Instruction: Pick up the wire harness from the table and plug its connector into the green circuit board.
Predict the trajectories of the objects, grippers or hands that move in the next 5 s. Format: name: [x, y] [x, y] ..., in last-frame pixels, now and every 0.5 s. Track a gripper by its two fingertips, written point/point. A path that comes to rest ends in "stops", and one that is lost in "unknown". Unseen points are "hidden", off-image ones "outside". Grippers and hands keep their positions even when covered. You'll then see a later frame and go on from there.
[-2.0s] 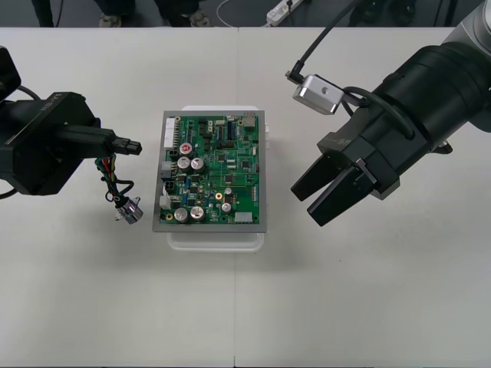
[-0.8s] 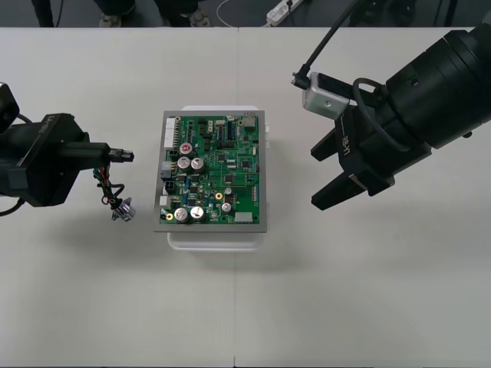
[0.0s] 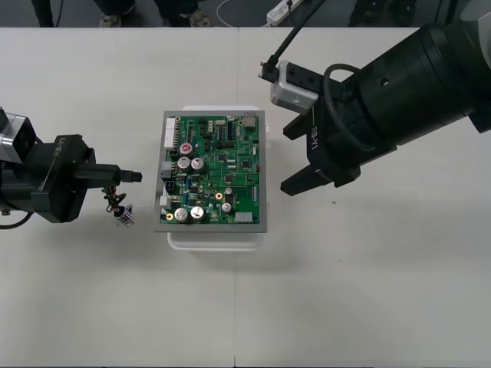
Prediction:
wire harness: [122, 196] [123, 196] [123, 196] [125, 195] [129, 191] [133, 188] [137, 189] [139, 190] stops
robot's left gripper: [114, 179]/[115, 178] [117, 188]/[118, 187] [120, 186]/[121, 185] [117, 180]/[117, 180] [121, 173]/[121, 172] [126, 173]/[126, 172] [129, 174]/[129, 173] [134, 176]/[134, 176] stops
robot's right gripper: [285, 183]/[286, 135] [268, 176]/[271, 125] [259, 166]/[265, 114] [256, 162]/[263, 109] [254, 164]/[260, 109] [251, 170]/[257, 114] [252, 169]/[257, 113] [254, 163]/[261, 108] [254, 164]/[260, 109] [253, 166]/[259, 111] [252, 172]/[257, 117]

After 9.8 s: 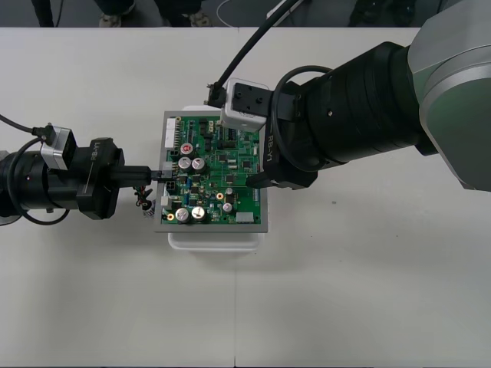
robot's left gripper: [146, 180]/[146, 179] [145, 184]/[147, 175] [139, 207]/[148, 154] [129, 205]/[139, 152] [111, 201]/[122, 148] [101, 195]/[112, 139] [92, 178]/[106, 125] [87, 163]/[99, 104] [97, 154]/[106, 92] [98, 147]/[103, 80] [100, 147]/[102, 82]
robot's right gripper: [251, 176]/[255, 121] [251, 176]/[255, 121] [252, 177]/[254, 121] [252, 177]/[254, 122] [251, 180]/[252, 124] [276, 188]/[275, 133] [299, 176]/[298, 122] [329, 176]/[329, 123] [365, 190]/[363, 138] [394, 209]/[388, 159] [399, 219]/[391, 168]

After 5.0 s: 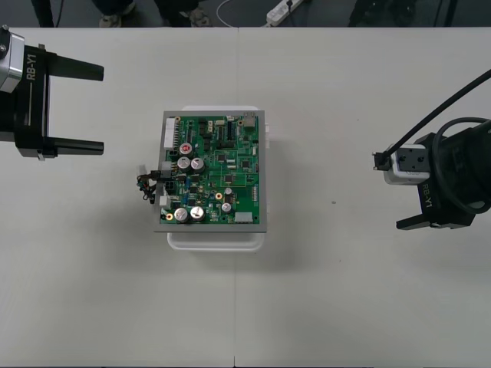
robot's left gripper: [100, 147]/[102, 82] [103, 156]/[104, 92] [100, 154]/[100, 91] [102, 156]/[102, 93] [116, 174]/[121, 113] [121, 181]/[128, 122] stops
robot's right gripper: [399, 219]/[391, 168] [382, 216]/[378, 165] [383, 195]/[385, 144] [394, 201]/[394, 152] [400, 212]/[395, 163] [392, 200]/[391, 151] [391, 189]/[392, 139] [385, 190]/[385, 141] [376, 186]/[378, 137] stops

